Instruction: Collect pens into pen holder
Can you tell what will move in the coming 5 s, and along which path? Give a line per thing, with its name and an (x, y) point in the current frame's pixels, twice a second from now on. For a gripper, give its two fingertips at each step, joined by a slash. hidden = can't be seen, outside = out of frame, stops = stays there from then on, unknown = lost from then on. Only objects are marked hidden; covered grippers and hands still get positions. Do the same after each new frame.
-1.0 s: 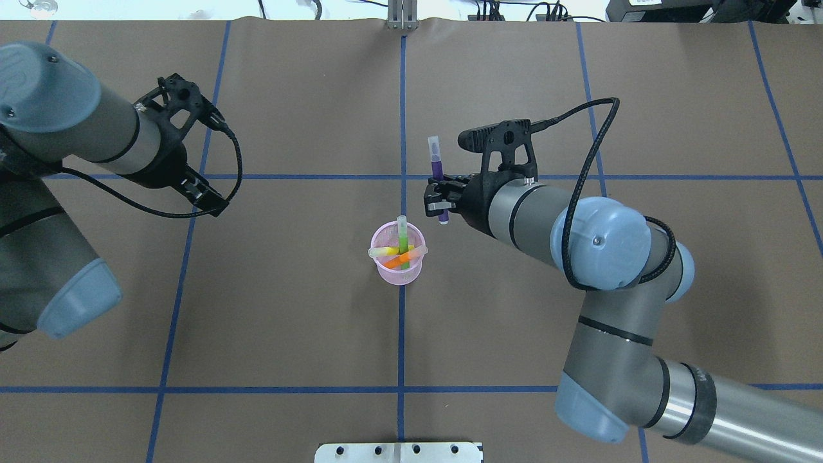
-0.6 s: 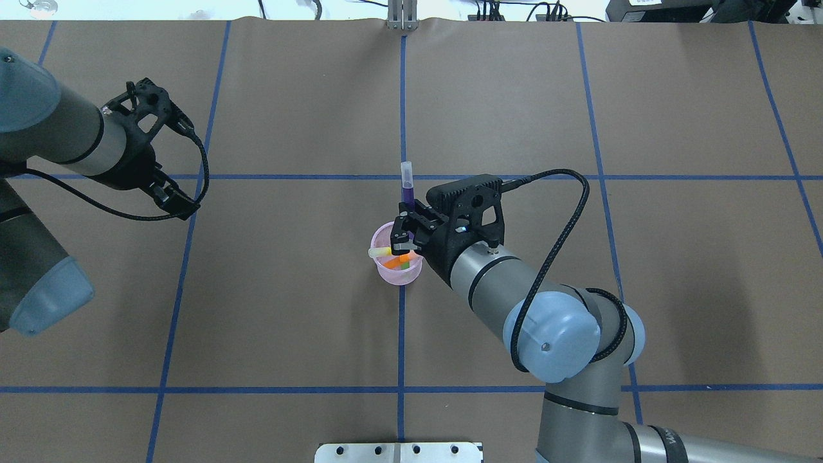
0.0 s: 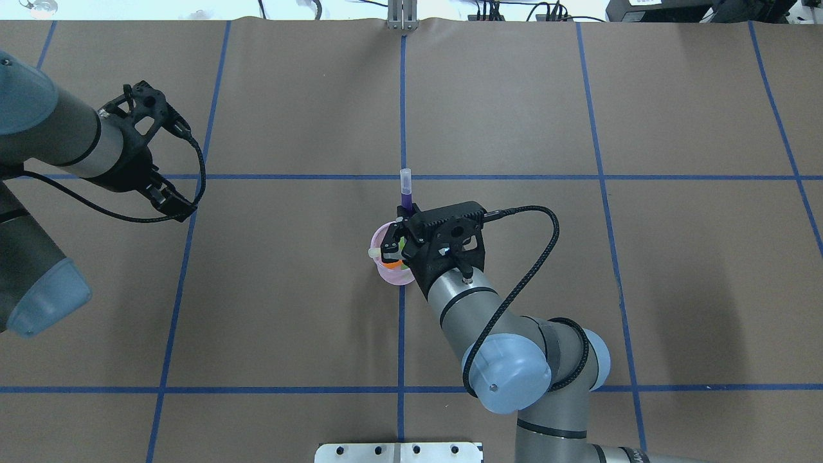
purple pen: (406, 207) (404, 215) (401, 223) (397, 233) (394, 239) stops
robot's left gripper: (156, 174)/(191, 210) (156, 174)/(191, 210) (156, 174)/(191, 210) (156, 174)/(191, 210) (155, 174)/(191, 210) (156, 174)/(193, 209) (149, 180)/(195, 204) (95, 193)/(148, 205) outside/(26, 219) outside outside
robot's right gripper: (400, 210)/(410, 208) (399, 216)/(409, 214) (396, 224)/(406, 221) (395, 228)/(405, 225) (384, 234)/(404, 229) (354, 232)/(408, 218) (396, 172)/(447, 163) (518, 112)/(568, 106) (672, 96)/(719, 79) (809, 126)/outside outside

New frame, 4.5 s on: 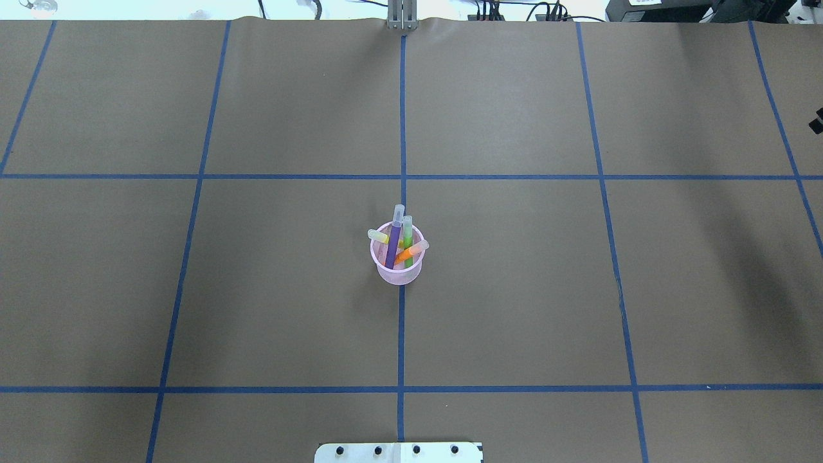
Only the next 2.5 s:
robot's right gripper: (815, 128)/outside outside outside outside outside outside

